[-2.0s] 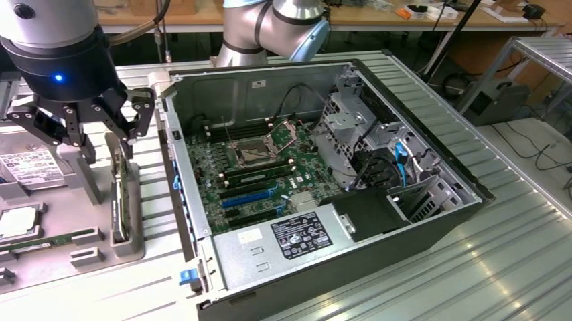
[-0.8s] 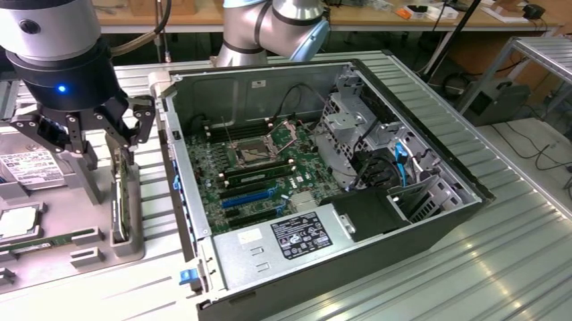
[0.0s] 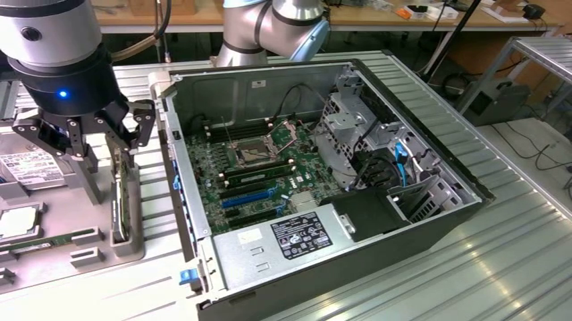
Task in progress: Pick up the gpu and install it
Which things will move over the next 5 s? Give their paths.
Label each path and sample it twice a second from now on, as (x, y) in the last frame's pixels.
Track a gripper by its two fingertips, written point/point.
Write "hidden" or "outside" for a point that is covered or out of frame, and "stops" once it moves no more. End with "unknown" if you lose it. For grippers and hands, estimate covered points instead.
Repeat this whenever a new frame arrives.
gripper: (129, 162)/(96, 167) (129, 164)/(96, 169) (129, 166)/(96, 170) (129, 168)/(96, 172) (129, 169)/(97, 173) (129, 170)/(97, 175) (129, 171)/(97, 176) (129, 171)/(97, 176) stops

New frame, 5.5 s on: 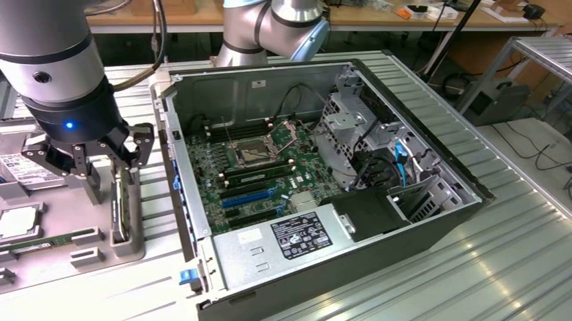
gripper: (129, 180)/(98, 184) (129, 183)/(98, 187) (129, 186)/(98, 191) (129, 189)/(99, 193) (129, 191)/(99, 196) (130, 193)/(100, 198) stops

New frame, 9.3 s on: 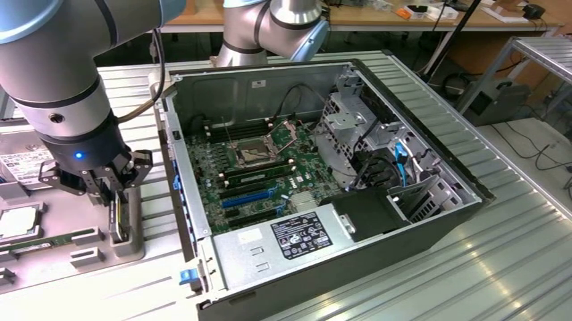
green graphics card: (118, 203) (118, 203) (118, 203) (118, 203) (117, 202) (116, 201) (115, 197) (113, 193) stops
gripper: (124, 198)/(111, 200) (124, 198)/(111, 201) (124, 198)/(111, 201) (124, 198)/(112, 200) (123, 197)/(111, 199) (121, 193)/(109, 196) (120, 189)/(107, 191) (117, 184)/(104, 186) (116, 180)/(102, 181) stops

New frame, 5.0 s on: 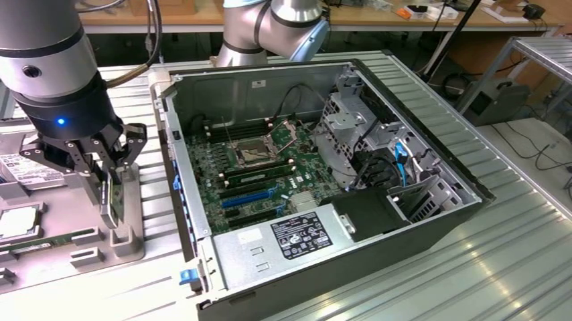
green graphics card: (111, 190) (109, 186) (108, 182) (106, 179) (103, 174) (100, 167) (96, 157) (91, 146) (91, 143) (91, 140) (92, 137)
gripper: (115, 179)/(102, 181) (114, 176)/(100, 177) (112, 170)/(98, 172) (110, 166)/(95, 168) (107, 159)/(92, 161) (103, 151)/(88, 153) (98, 139)/(82, 140) (94, 130)/(78, 131) (91, 121)/(74, 123) (91, 121)/(74, 123) (96, 120)/(79, 122)

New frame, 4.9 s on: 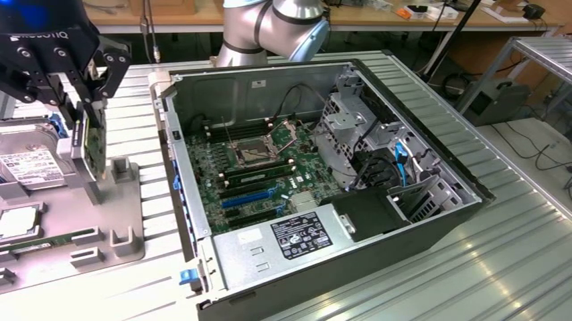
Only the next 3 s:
green graphics card: (90, 137) (97, 137) (107, 136) (118, 134) (125, 133) (137, 130) (144, 128)
gripper: (94, 121)/(77, 122) (102, 120)/(85, 121) (113, 118)/(97, 120) (124, 117)/(108, 118) (131, 116)/(115, 117) (141, 115)/(126, 116) (153, 113)/(138, 115)

